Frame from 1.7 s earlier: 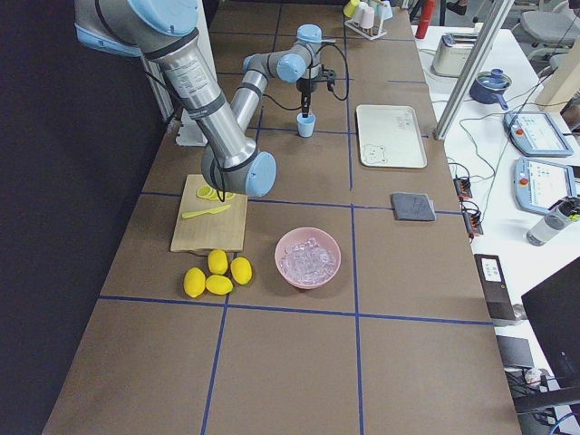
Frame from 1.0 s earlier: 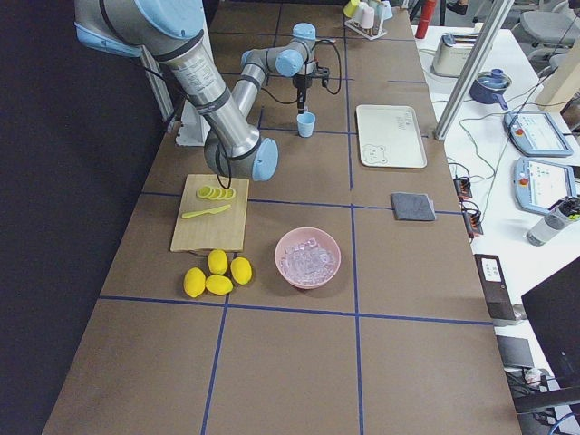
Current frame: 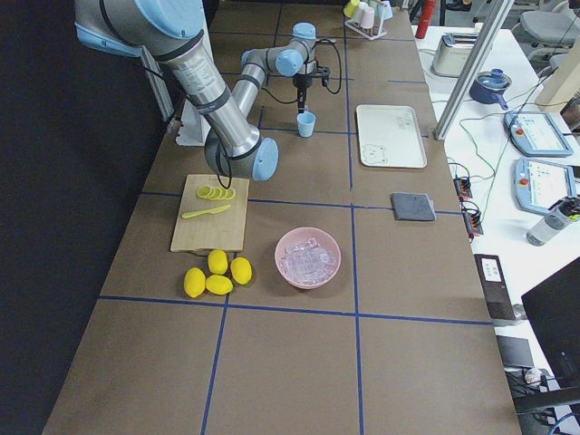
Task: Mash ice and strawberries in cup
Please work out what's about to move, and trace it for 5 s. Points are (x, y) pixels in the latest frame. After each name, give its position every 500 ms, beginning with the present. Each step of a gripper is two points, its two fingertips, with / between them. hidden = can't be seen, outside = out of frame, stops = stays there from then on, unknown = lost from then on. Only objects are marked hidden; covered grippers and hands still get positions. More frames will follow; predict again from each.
robot's left gripper: outside outside outside outside/(328, 7) (323, 21)/(323, 29) (317, 42)/(318, 51) (315, 53)/(316, 62) stops
robot's right gripper: (301, 109)/(301, 113) (301, 106)/(301, 115) (308, 95)/(307, 109) (326, 101)/(327, 118) (343, 134)/(349, 155) (341, 188)/(351, 213) (333, 214)/(342, 241) stops

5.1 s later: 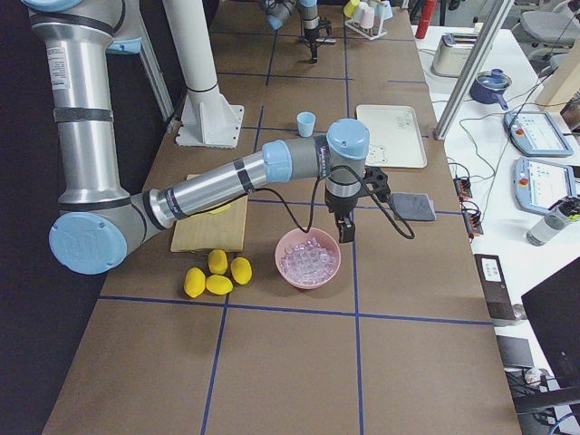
red strawberry: (313, 60) (313, 58) (315, 54) (318, 56) (316, 75) (314, 94) (309, 106) (306, 112) (304, 113) (303, 115) (305, 120)
robot's left gripper: (314, 56)/(315, 63) (315, 57)/(315, 60) (315, 51)/(316, 54) (318, 55)/(319, 58) (312, 74)/(314, 77) (314, 93)/(317, 97) (310, 107)/(313, 110) (304, 112)/(306, 115) (302, 113)/(304, 117) (303, 112)/(306, 117) (305, 110)/(309, 116)
robot's right gripper: (333, 213)/(342, 241) (333, 213)/(342, 240) (333, 214)/(342, 242) (325, 226)/(332, 256) (313, 246)/(320, 276) (309, 261)/(316, 293) stops

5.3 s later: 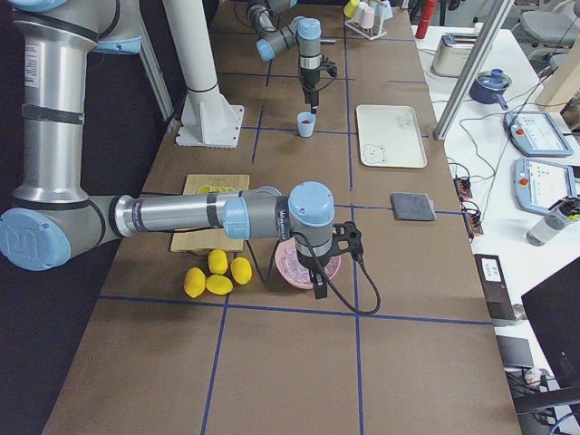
robot's left gripper: (308, 105)/(313, 114) (319, 87)/(324, 96) (324, 59)/(327, 68) (328, 36)/(327, 47) (328, 16)/(326, 25) (326, 15)/(323, 24) (328, 23)/(326, 32) (331, 28)/(332, 37) (329, 34)/(330, 43) stops
robot's right gripper: (312, 261)/(319, 292) (308, 270)/(313, 302) (307, 278)/(313, 310) (308, 277)/(311, 310) (311, 275)/(314, 308) (312, 273)/(316, 306) stops

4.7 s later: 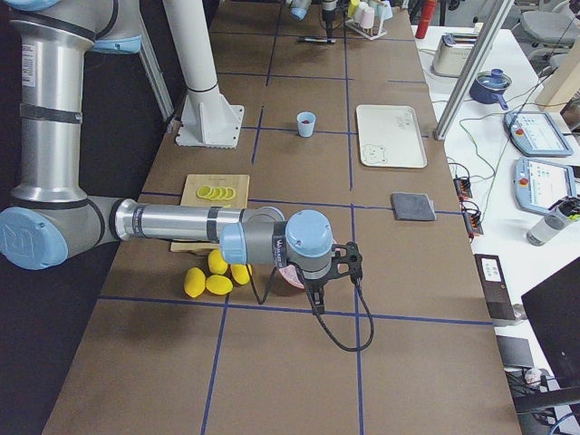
metal muddler with black tip: (317, 40) (317, 40) (317, 40) (317, 40) (317, 40) (317, 40) (320, 35) (328, 28) (337, 23) (347, 19) (344, 33)
robot's left gripper: (328, 35)/(329, 44) (328, 35)/(329, 44) (327, 35)/(328, 44) (327, 36)/(327, 45) (327, 37)/(327, 46) (327, 40)/(327, 45) (328, 39)/(328, 42) (343, 21)/(342, 23) (361, 7)/(359, 10) (368, 7)/(366, 8) (361, 18)/(358, 19)
robot's right gripper: (314, 272)/(318, 305) (314, 272)/(318, 305) (314, 272)/(318, 305) (315, 272)/(319, 305) (315, 272)/(319, 305) (317, 271)/(322, 304) (319, 270)/(323, 303) (320, 268)/(325, 301) (323, 265)/(328, 298) stops

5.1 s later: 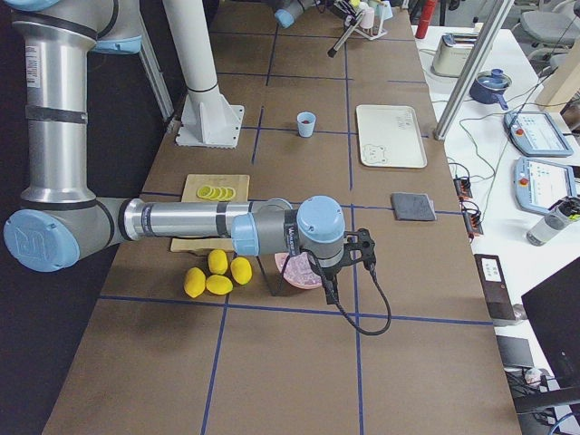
metal muddler with black tip: (343, 37) (336, 53) (329, 69) (324, 80) (321, 86) (318, 92) (317, 96) (315, 99) stops
robot's left gripper: (360, 24)/(357, 24) (362, 30)/(357, 32) (339, 55)/(334, 57) (335, 72)/(330, 73) (332, 76)/(326, 77) (328, 81)/(323, 82) (324, 84)/(319, 85) (325, 87)/(320, 88) stops

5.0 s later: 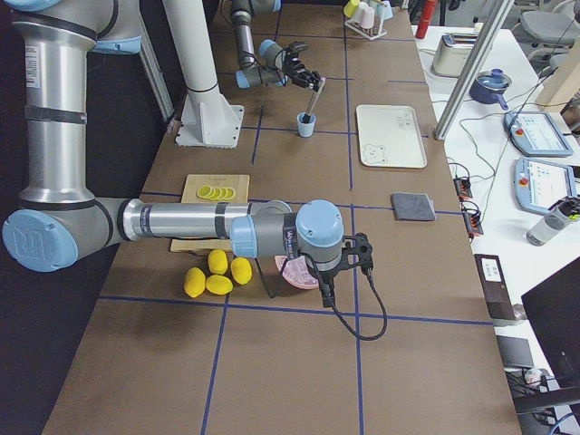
metal muddler with black tip: (314, 101) (317, 89) (330, 67) (337, 49) (336, 37) (333, 28) (324, 29) (315, 30) stops
robot's left gripper: (324, 89)/(319, 90) (327, 76)/(322, 77) (337, 51)/(331, 52) (359, 38)/(355, 38) (359, 33)/(358, 33) (346, 24)/(347, 24) (332, 23)/(333, 25) (324, 30)/(325, 32) (321, 33)/(321, 36) stops
robot's right gripper: (323, 265)/(328, 298) (323, 266)/(328, 299) (323, 265)/(329, 298) (324, 263)/(330, 296) (324, 263)/(329, 296) (325, 261)/(330, 294) (326, 260)/(332, 293) (326, 259)/(332, 291) (327, 254)/(333, 287) (326, 251)/(333, 283) (328, 249)/(335, 281)

